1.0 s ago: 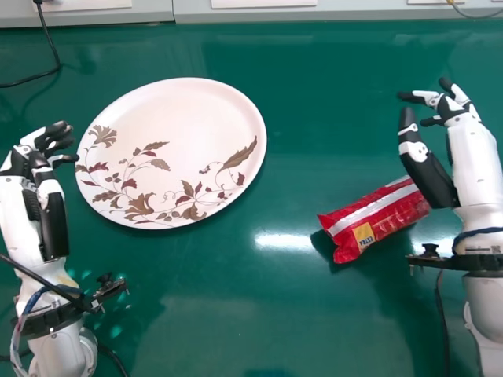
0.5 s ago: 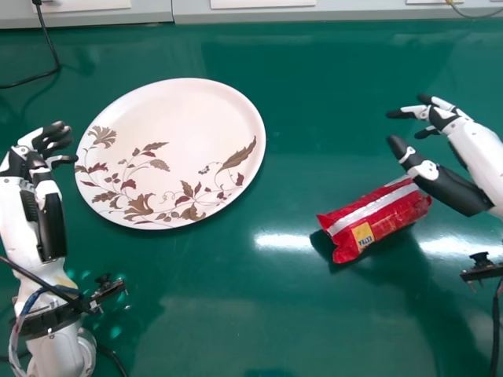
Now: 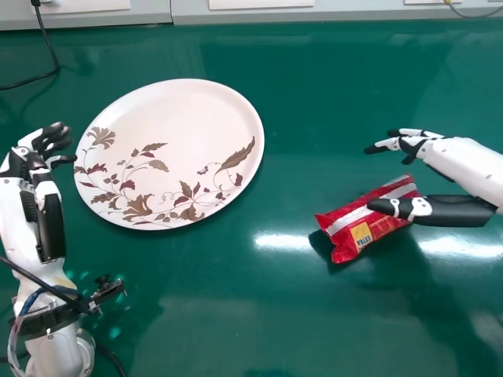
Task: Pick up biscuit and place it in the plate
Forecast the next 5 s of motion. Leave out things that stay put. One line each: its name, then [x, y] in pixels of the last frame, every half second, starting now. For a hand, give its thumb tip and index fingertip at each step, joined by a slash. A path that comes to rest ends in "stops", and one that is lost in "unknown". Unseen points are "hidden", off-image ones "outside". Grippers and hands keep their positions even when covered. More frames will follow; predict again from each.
red biscuit packet: [374, 218] [373, 218] [369, 218] [367, 218] [362, 206] [356, 195] [343, 148] [270, 97] [202, 80] [163, 84] [162, 95]
left robot hand: [33, 154]/[62, 125] [33, 156]/[58, 124] [31, 156]/[55, 124] [24, 157]/[49, 123] [20, 158]/[43, 123] [16, 159]/[37, 123] [15, 159]/[36, 123] [15, 157]/[36, 123] [16, 155]/[39, 121] [18, 153]/[43, 118] [17, 151]/[42, 116]
right robot hand: [368, 205]/[365, 151] [356, 231]/[345, 165] [355, 251]/[338, 185] [363, 260]/[341, 196] [349, 237]/[342, 186] [335, 214]/[343, 176] [317, 169]/[330, 125] [245, 124]/[255, 67] [177, 105]/[185, 48] [136, 101]/[145, 55] [136, 109]/[144, 69]

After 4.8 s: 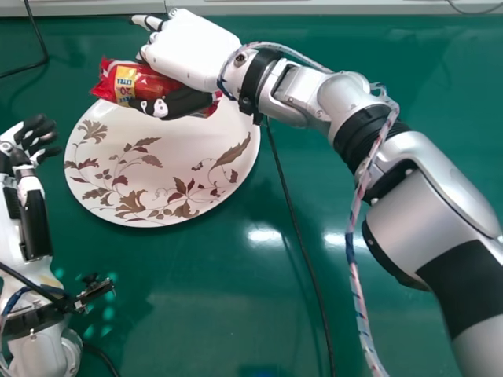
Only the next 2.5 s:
red biscuit packet: [156, 88] [171, 105] [176, 117] [176, 121] stops
left robot hand: [19, 152]/[44, 117] [15, 150]/[40, 115] [13, 150]/[37, 114] [17, 150]/[40, 114] [23, 153]/[48, 120] [30, 159]/[57, 129]
right robot hand: [129, 102]/[138, 61] [147, 119]/[153, 80] [160, 134]/[152, 78] [165, 114]/[152, 42] [228, 93]/[219, 35] [334, 86]/[324, 57]

